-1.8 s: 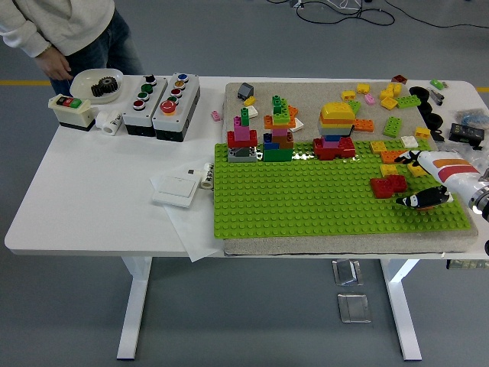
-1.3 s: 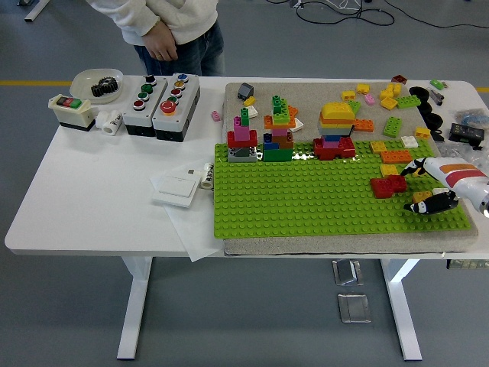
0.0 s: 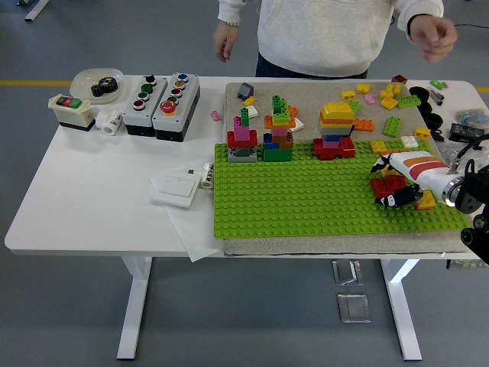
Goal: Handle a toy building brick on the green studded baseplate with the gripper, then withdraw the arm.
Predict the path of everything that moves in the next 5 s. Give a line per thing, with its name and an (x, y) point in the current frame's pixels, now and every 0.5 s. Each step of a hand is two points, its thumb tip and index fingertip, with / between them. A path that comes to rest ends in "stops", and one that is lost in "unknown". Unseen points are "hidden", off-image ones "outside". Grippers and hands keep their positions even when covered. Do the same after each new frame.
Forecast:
human hand on the left: (228, 58)/(225, 61) (233, 59)/(231, 66) (222, 74)/(214, 74) (222, 87)/(208, 80) stops
human hand on the right: (433, 42)/(438, 46) (397, 96)/(400, 106) (378, 125)/(392, 134) (370, 145)/(392, 151) (388, 126)/(407, 135) (371, 95)/(387, 105) (371, 111)/(387, 126) (375, 128)/(392, 147) stops

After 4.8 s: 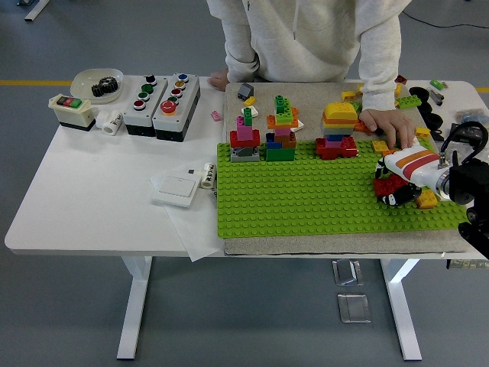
red toy brick: (384, 188) (383, 187) (381, 187) (379, 192) (377, 199) (374, 201) stops
robot hand: (378, 199)/(377, 177) (376, 195)/(377, 176) (374, 195)/(374, 177) (373, 198)/(371, 183) (368, 202)/(366, 190) (355, 201)/(358, 189) (367, 196)/(373, 174) (353, 196)/(360, 174) (356, 187)/(363, 169) (362, 191)/(370, 174) (364, 192)/(373, 175)
human hand on the right: (374, 128)/(391, 148) (374, 129)/(391, 148) (374, 129)/(391, 148) (374, 129)/(391, 148) (374, 129)/(391, 148) (374, 129)/(391, 148) (374, 129)/(391, 148) (377, 131)/(386, 141) (377, 131)/(381, 141) (374, 134)/(390, 151) (373, 134)/(390, 151)

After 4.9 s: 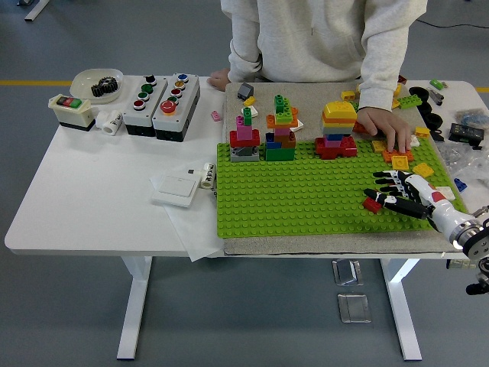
red toy brick: (374, 202) (375, 206) (372, 210) (369, 213) stops
robot hand: (364, 191)/(374, 174) (361, 197)/(369, 180) (354, 203)/(362, 184) (349, 207)/(356, 187) (349, 204)/(357, 183) (351, 203)/(360, 180) (361, 214)/(370, 189) (359, 226)/(368, 200) (361, 226)/(369, 200) (362, 223)/(371, 195) (360, 224)/(369, 189)

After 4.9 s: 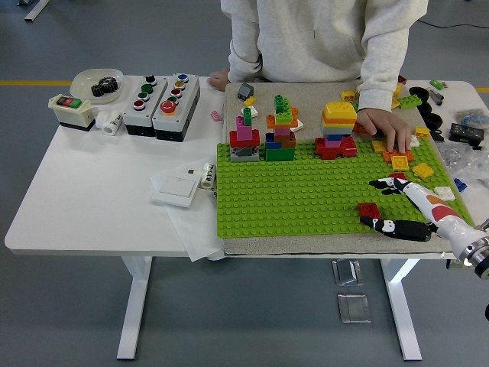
small red toy brick: (397, 181) (397, 181) (397, 181) (381, 187) (381, 187) (381, 187) (381, 187) (381, 187) (381, 187) hidden hidden
robot hand: (361, 219)/(370, 183) (360, 241)/(367, 214) (361, 244)/(366, 218) (360, 238)/(367, 214) (347, 184)/(360, 182) (358, 172)/(364, 181) (365, 164)/(365, 183) (356, 175)/(356, 193) (348, 173)/(349, 190) (342, 164)/(342, 181) (339, 165)/(339, 181)
human hand on the right: (373, 133)/(390, 151) (373, 133)/(390, 151) (371, 160)/(386, 182) (359, 158)/(369, 181) outside outside outside outside outside outside outside

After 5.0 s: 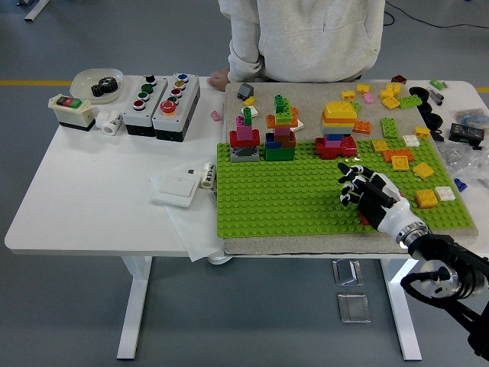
robot hand: (339, 165)/(339, 181) (339, 166)/(339, 183) (345, 150)/(345, 166) (361, 134)/(360, 144) (366, 146)/(369, 139) (369, 168)/(375, 146) (375, 188)/(379, 164) (383, 197)/(384, 173) (387, 196)/(386, 175) stops
human hand on the right: outside outside (386, 149)/(439, 161) (385, 151)/(430, 164) (384, 152)/(427, 165) (384, 153)/(425, 164) stops

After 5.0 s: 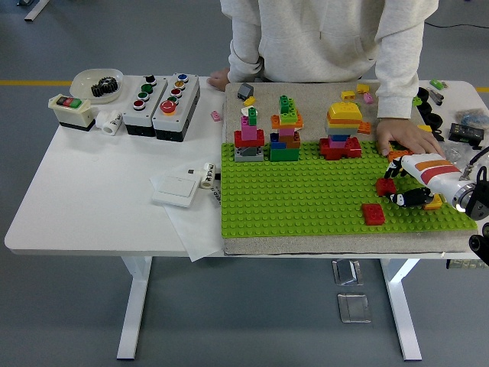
small red toy brick: (386, 187) (384, 187) (380, 188) (379, 198) (379, 205) (379, 208) (380, 209) stops
robot hand: (386, 195)/(385, 177) (384, 193)/(384, 177) (380, 196)/(380, 179) (380, 206)/(379, 188) (380, 213)/(378, 195) (380, 216)/(378, 197) (380, 217)/(379, 199) (380, 221)/(378, 201) (380, 222)/(377, 203) (381, 225)/(374, 196) (382, 227)/(372, 190)
human hand on the left: (222, 87)/(208, 80) (222, 87)/(208, 80) (222, 87)/(208, 80) (222, 87)/(208, 80) (222, 87)/(208, 80) (222, 87)/(208, 80) (222, 87)/(208, 80) (222, 87)/(208, 80) (222, 87)/(208, 80) (225, 80)/(209, 80) (215, 73)/(199, 75)
human hand on the right: (385, 154)/(424, 161) (385, 154)/(424, 161) (385, 154)/(425, 161) (385, 154)/(425, 163) (385, 154)/(426, 164) (385, 154)/(426, 165) (385, 154)/(426, 165) (386, 154)/(427, 166) (386, 154)/(428, 167) (385, 138)/(425, 146) (371, 96)/(406, 99)

